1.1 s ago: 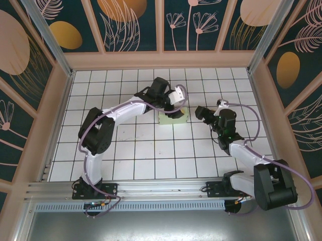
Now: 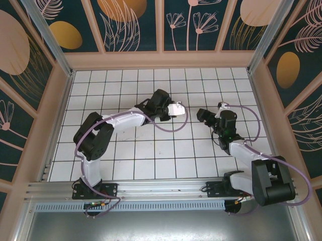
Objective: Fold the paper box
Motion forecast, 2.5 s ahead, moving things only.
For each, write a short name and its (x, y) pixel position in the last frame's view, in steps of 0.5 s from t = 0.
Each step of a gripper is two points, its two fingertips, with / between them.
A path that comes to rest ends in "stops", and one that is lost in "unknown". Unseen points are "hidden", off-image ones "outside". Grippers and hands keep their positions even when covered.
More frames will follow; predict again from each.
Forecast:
robot's left gripper: (174, 107)/(175, 112) (170, 104)/(171, 111) (172, 104)/(175, 120) (124, 99)/(141, 108) (86, 114)/(105, 112) (83, 113)/(101, 109)
robot's right gripper: (200, 110)/(212, 114) (200, 111)/(212, 115) (201, 110)/(213, 115) (209, 102)/(226, 105) (221, 102)/(238, 106) (219, 109)/(236, 112)

